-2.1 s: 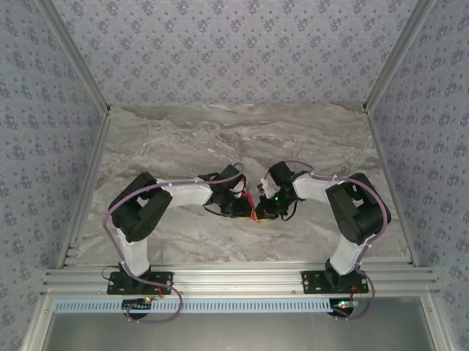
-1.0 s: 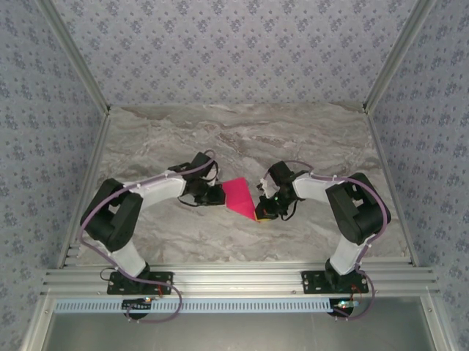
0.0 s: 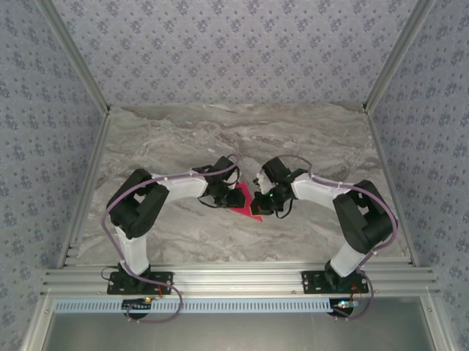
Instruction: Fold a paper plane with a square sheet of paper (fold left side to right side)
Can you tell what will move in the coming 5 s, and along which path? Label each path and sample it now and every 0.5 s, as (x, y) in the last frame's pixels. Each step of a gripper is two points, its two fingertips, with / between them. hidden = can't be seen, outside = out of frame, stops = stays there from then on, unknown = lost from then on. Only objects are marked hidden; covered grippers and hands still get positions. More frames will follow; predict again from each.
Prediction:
robot's left gripper: (239, 206)/(242, 206) (239, 206)/(241, 206) (239, 206)/(241, 206) (236, 203)/(242, 203) (208, 188)/(217, 185) (200, 193)/(210, 189) (201, 197)/(210, 193) (214, 204)/(222, 198) (218, 206)/(227, 200) (220, 206)/(229, 201) (229, 202)/(236, 198)
robot's right gripper: (252, 214)/(253, 214) (252, 217)/(252, 217) (262, 220)/(262, 220) (270, 217)/(273, 217) (252, 215)/(267, 211) (244, 220)/(261, 214) (239, 226)/(255, 219) (243, 203)/(257, 200) (246, 206)/(251, 204) (250, 203)/(251, 203) (249, 203)/(251, 203)

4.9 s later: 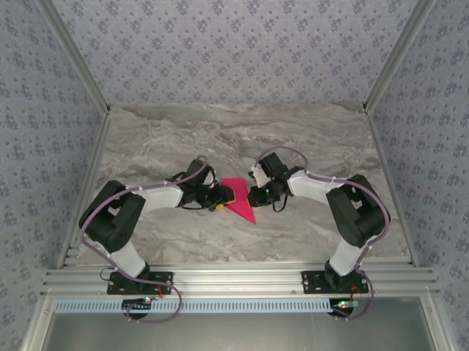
robot's left gripper: (227, 205)/(234, 200) (232, 198)/(238, 194) (235, 192)/(240, 188) (235, 192)/(240, 188) (233, 193)/(240, 187) (219, 190)/(227, 184) (223, 202)/(231, 197) (231, 199)/(238, 194) stops
robot's right gripper: (250, 203)/(251, 203) (252, 195)/(262, 192) (244, 218)/(254, 211) (244, 215)/(251, 211) (246, 215)/(249, 213) (244, 213)/(246, 212) (243, 215)/(245, 214) (243, 215)/(245, 214) (242, 215)/(244, 214) (242, 208)/(248, 208) (245, 196)/(252, 197)

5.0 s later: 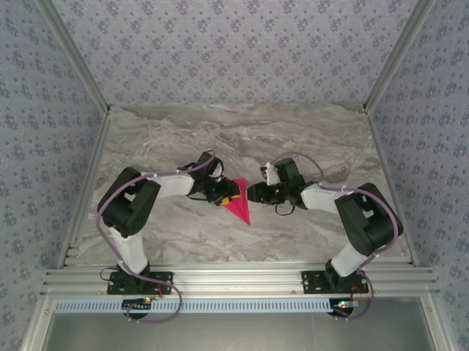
robot's left gripper: (232, 201)/(239, 196) (232, 201)/(239, 196) (232, 201)/(239, 196) (232, 201)/(239, 196) (232, 201)/(239, 196) (230, 199)/(238, 195) (236, 190)/(242, 187) (235, 193)/(241, 190) stops
robot's right gripper: (246, 196)/(252, 197) (242, 197)/(247, 198) (241, 196)/(242, 197) (243, 198)/(245, 198) (243, 198)/(245, 198) (244, 198)/(246, 198) (244, 198)/(245, 198) (244, 198)/(245, 198) (243, 198)/(245, 198) (246, 188)/(251, 189) (237, 203)/(241, 204)

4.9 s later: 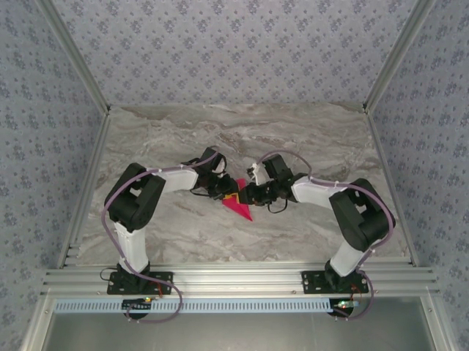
robot's right gripper: (237, 201)/(241, 202) (239, 210)/(243, 211) (242, 215)/(246, 215) (243, 217)/(247, 217) (244, 220)/(248, 219) (245, 218)/(249, 217) (243, 220)/(246, 220) (245, 222)/(248, 222) (245, 223)/(248, 223) (251, 230)/(253, 230) (247, 216)/(249, 216)

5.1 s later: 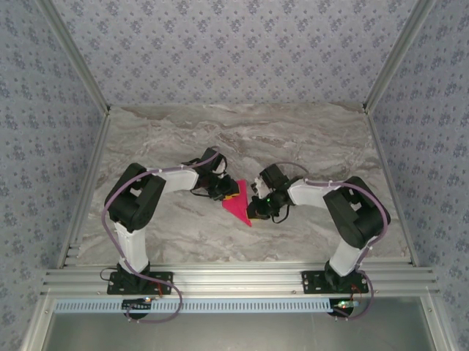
robot's left gripper: (233, 196)/(237, 194) (231, 194)/(236, 191) (242, 202)/(244, 201) (241, 207)/(243, 206) (237, 203)/(239, 202) (230, 190)/(232, 189) (218, 176)/(220, 175) (234, 178)/(237, 177) (231, 194)/(234, 193) stops
robot's right gripper: (248, 218)/(249, 218) (248, 218)/(249, 218) (249, 218)/(250, 218) (249, 218)/(250, 218) (250, 219)/(250, 219) (250, 219)/(250, 219) (250, 219)/(250, 219) (249, 219)/(250, 219) (256, 218)/(257, 218) (240, 205)/(241, 205) (238, 208)/(239, 208)

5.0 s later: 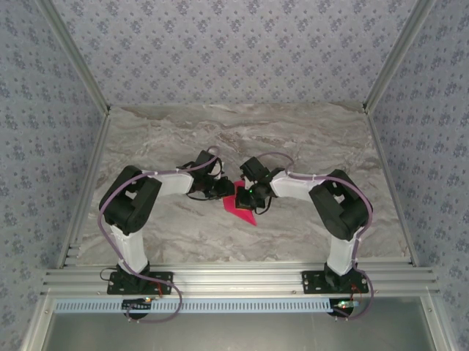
pink folded paper: (237, 200) (238, 200) (238, 200) (238, 200) (238, 200) (238, 198) (242, 167) (243, 160) (243, 163) (251, 177) (251, 191)
robot's left gripper: (231, 195)/(234, 194) (231, 195)/(234, 194) (231, 195)/(235, 194) (224, 174)/(233, 171) (224, 191)/(231, 187) (237, 186)/(238, 186) (239, 150)/(239, 150) (241, 146)/(241, 146) (221, 153)/(229, 149) (181, 158)/(195, 154) (178, 164)/(192, 160)
robot's right gripper: (238, 208)/(239, 208) (246, 216)/(247, 216) (257, 223)/(258, 224) (260, 201)/(273, 202) (263, 193)/(280, 196) (269, 188)/(286, 194) (262, 182)/(270, 189) (247, 167)/(249, 170) (250, 170)/(251, 170) (265, 186)/(266, 186) (256, 197)/(257, 195)

